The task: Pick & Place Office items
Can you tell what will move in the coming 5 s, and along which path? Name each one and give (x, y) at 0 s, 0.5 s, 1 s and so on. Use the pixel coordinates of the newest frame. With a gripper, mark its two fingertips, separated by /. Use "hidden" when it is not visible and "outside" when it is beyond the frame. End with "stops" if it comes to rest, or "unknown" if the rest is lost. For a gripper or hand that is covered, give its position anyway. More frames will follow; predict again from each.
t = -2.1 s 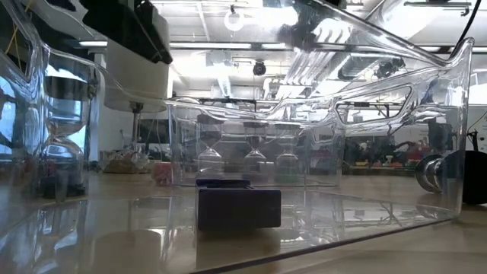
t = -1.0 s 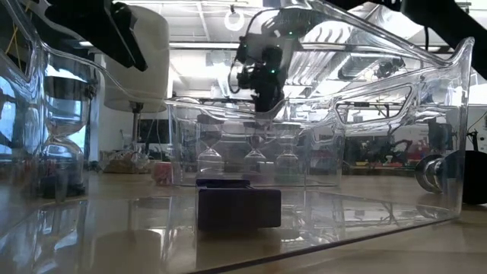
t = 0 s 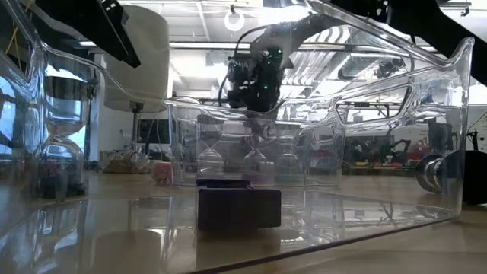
robot's left gripper: (141, 66)/(129, 59) (141, 66)/(129, 59) (140, 68)/(127, 62) (146, 45)/(137, 33) (136, 13)/outside (107, 8)/outside outside outside (16, 68)/outside outside outside
robot's right gripper: (252, 152)/(254, 153) (250, 152)/(255, 154) (254, 129)/(258, 127) (272, 64)/(272, 69) (329, 43)/(327, 55) (353, 25)/(347, 34) outside/(380, 14) outside/(368, 20) outside/(368, 26) outside/(365, 23) outside/(362, 19)

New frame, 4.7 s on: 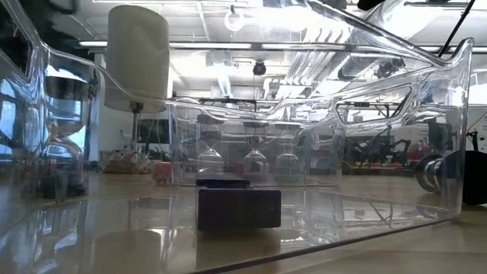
robot's right gripper: outside/(364, 22) outside/(356, 18) outside/(347, 17) outside/(346, 18) outside/(344, 17) outside/(336, 16) outside/(349, 16) outside/(372, 6) outside stops

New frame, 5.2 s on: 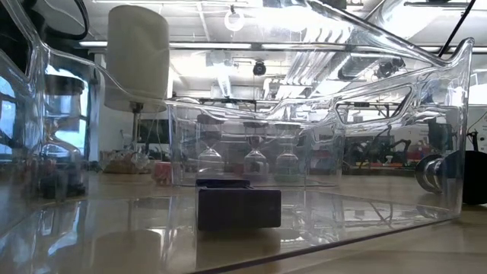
robot's right gripper: outside outside outside outside outside outside outside outside outside outside (268, 102)/(268, 106)

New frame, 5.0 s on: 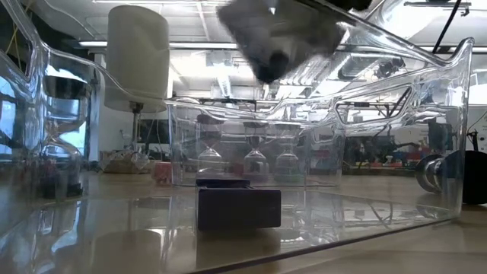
clear plastic bin: (228, 145) (228, 145) (221, 90) (214, 83) (222, 114) (228, 128) (232, 137) stops
black whiteboard eraser: (237, 205) (237, 205) (216, 138) (260, 163) (280, 177) (307, 193) (321, 202) stops
blue whiteboard eraser: (260, 37) (301, 108) (297, 129) (307, 164) (322, 148) (325, 156) (336, 189) stops
hourglass with blue sand: (60, 137) (59, 137) (52, 137) stops
robot's right gripper: (268, 102)/(268, 106) (320, 171)/(320, 171) (316, 198)/(317, 197) (319, 201)/(320, 199) (335, 170)/(335, 171) (344, 153)/(342, 155) (337, 114)/(334, 123) (361, 3)/(356, 20) outside outside outside

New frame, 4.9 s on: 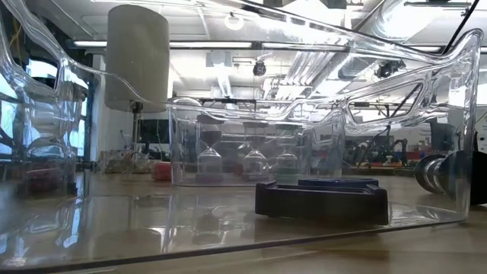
black-capped hourglass: (455, 176) (455, 176) (455, 176) (455, 176) (455, 176) (455, 176) (456, 176) (462, 176) (464, 165) (464, 128) hidden
robot's right gripper: outside outside (479, 54)/outside (470, 158)/outside (424, 161)/(465, 163) (417, 160)/(462, 164) (432, 181)/(485, 187) (437, 207)/(479, 213) (456, 207)/(480, 208) (452, 122)/(469, 129) outside

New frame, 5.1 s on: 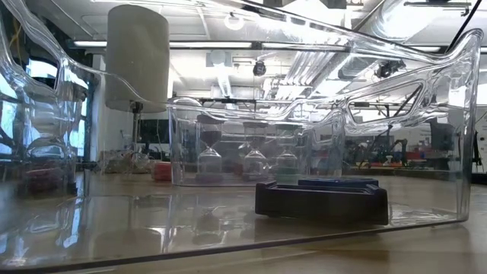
black-capped hourglass: hidden hidden hidden (316, 2) (308, 3) (298, 5) (298, 5) (297, 5) (299, 6) (302, 7) (305, 9)
robot's right gripper: outside outside outside outside outside outside outside outside outside outside/(259, 2) outside/(268, 41)

